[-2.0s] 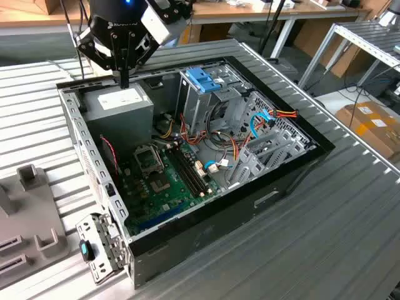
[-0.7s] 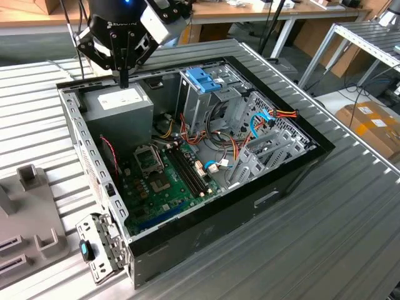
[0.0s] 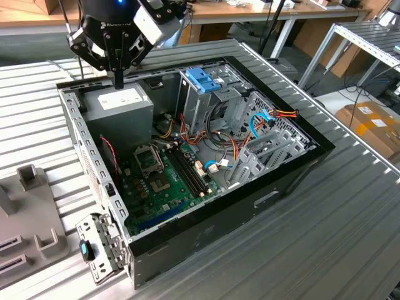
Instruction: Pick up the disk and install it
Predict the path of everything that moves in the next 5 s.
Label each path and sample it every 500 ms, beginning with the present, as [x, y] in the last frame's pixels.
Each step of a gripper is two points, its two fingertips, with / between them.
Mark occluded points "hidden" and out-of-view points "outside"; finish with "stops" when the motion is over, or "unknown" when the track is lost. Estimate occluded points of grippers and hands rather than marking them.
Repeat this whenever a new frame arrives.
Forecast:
gripper: [119, 87]/[119, 87] [115, 88]/[114, 88] [114, 88]/[113, 88] [114, 88]/[113, 88] [112, 88]/[111, 88] [103, 90]/[103, 90] [94, 92]/[94, 92] [84, 94]/[84, 94] [79, 95]/[78, 95] stops

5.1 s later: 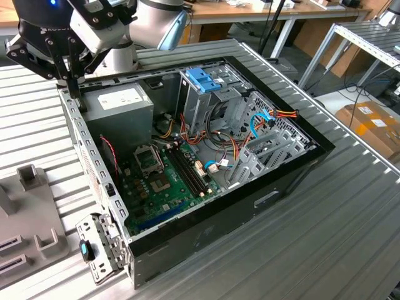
gripper: [76, 96]/[76, 96] [76, 96]/[76, 96] [74, 96]/[74, 96] [69, 97]/[69, 97] [65, 98]/[64, 98] [61, 99]/[61, 99] stops

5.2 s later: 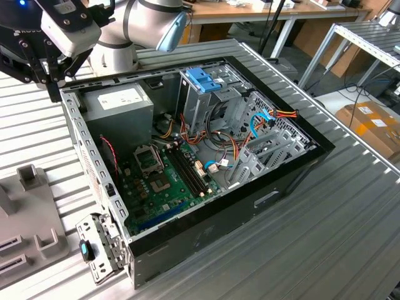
gripper: [57, 100]/[57, 100] [51, 101]/[51, 101] [44, 102]/[43, 102] [36, 104]/[36, 104] [30, 105]/[29, 105] [27, 106]/[27, 106] [27, 106]/[27, 106] [27, 106]/[26, 106] [22, 107]/[22, 107] [18, 108]/[17, 108] [16, 108]/[15, 109]

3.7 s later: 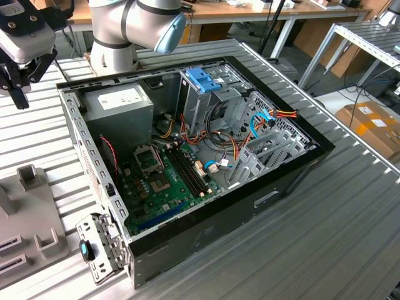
gripper: [26, 106]/[25, 106] [20, 107]/[20, 108] [16, 108]/[15, 109] [16, 109]/[15, 109] [13, 109]/[12, 109] [9, 110]/[9, 110] [5, 111]/[4, 111] [3, 111]/[2, 111] stops

